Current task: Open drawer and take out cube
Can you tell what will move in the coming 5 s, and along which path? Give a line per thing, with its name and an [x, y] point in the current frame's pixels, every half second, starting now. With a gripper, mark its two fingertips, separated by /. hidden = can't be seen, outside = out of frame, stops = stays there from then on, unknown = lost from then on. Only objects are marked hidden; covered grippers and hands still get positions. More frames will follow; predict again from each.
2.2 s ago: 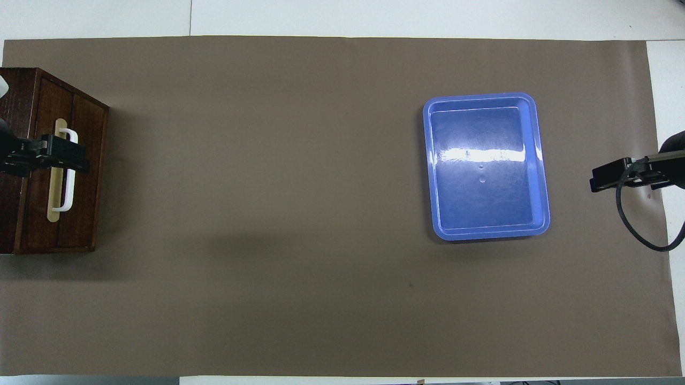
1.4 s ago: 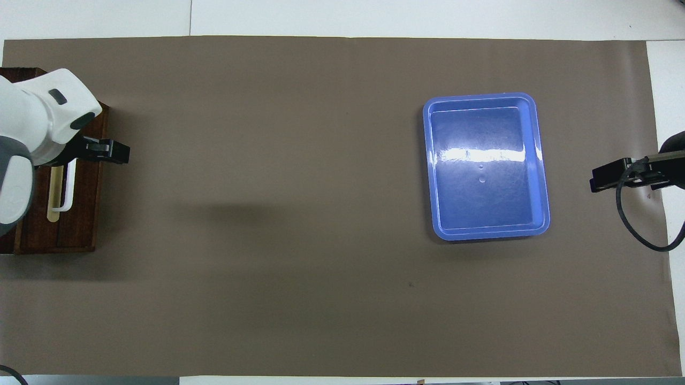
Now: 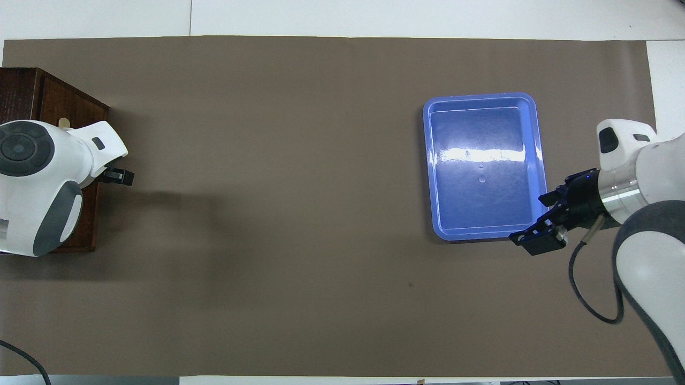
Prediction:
wooden drawer with white handle: [19, 167] [58, 166] [81, 167] stops
yellow cube: hidden [62, 177] [85, 179] [89, 179] hidden [89, 179] [89, 179] [89, 179] [76, 167] [121, 165] [240, 189]
robot's left gripper: [117, 177]/[70, 167] [169, 171]/[124, 166] [194, 173]/[149, 170] [194, 173]/[149, 171] [161, 140]/[109, 151] [63, 131]/[30, 173] [59, 151]/[51, 196] [77, 158]/[73, 202] [66, 157]/[65, 183] [84, 136]/[84, 166] [228, 181]/[231, 207]
robot's right gripper: [545, 203]/[518, 237] [461, 201]/[451, 249] [409, 200]/[412, 249] [369, 198]/[374, 245] [344, 196]/[350, 244] [329, 201]/[337, 249] [317, 208]/[324, 256] [316, 218]/[324, 266] [305, 202]/[312, 249] [301, 200]/[308, 247] [289, 212]/[297, 258]

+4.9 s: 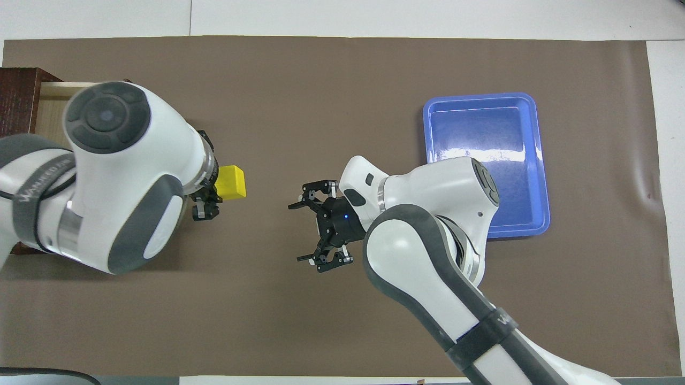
yellow cube: [229, 183] [263, 203] [265, 203] [265, 203] [264, 202] [264, 202] [264, 202] [264, 203] [263, 204] [260, 204] [266, 201]
robot's left gripper: [205, 165]/[207, 193] [247, 193]/[251, 218] [248, 192]/[253, 218] [248, 193]/[253, 218] [248, 191]/[253, 217] [248, 191]/[253, 217] [248, 191]/[253, 217] [249, 193]/[253, 219] [247, 193]/[252, 219] [239, 182]/[245, 217] [174, 153]/[178, 197]
robot's right gripper: [293, 208]/[301, 254] [283, 216]/[293, 262] [285, 207]/[295, 250] [289, 186]/[296, 230] [279, 188]/[282, 232] [274, 183]/[275, 228] [268, 185]/[268, 230] [264, 188]/[264, 221] [262, 190]/[263, 218] stops

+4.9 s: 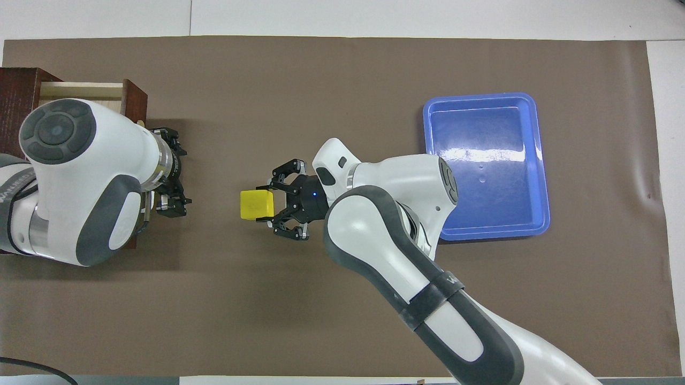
wooden drawer with white handle: [85, 167] [67, 166] [43, 166] [19, 167] stops
yellow cube: [257, 204] [317, 183] [386, 166] [450, 156] [467, 150] stops
robot's left gripper: [181, 155]/[187, 199] [128, 146]/[128, 189] [72, 145]/[70, 189] [50, 148]/[46, 192] [76, 152]/[37, 193] [94, 176]/[39, 195] [99, 177]/[42, 188] [99, 179]/[42, 188] [89, 183]/[31, 193] [85, 185]/[27, 193] [84, 179]/[26, 183]
robot's right gripper: [259, 190]/[259, 217] [303, 172]/[305, 199] [395, 149]/[396, 174] [455, 148]/[455, 172] [468, 138]/[467, 161] [463, 136]/[464, 158] [465, 133]/[466, 166] [467, 124]/[469, 164] [498, 114]/[491, 158] [542, 147]/[512, 187] [613, 192]/[560, 204]

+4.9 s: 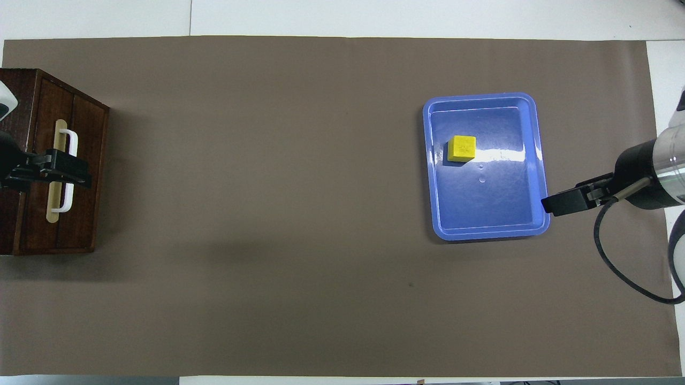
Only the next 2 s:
robot's right gripper: [593, 185]/[545, 204] [626, 197]/[571, 206] [648, 193]/[591, 199] [652, 184]/[594, 190] unknown

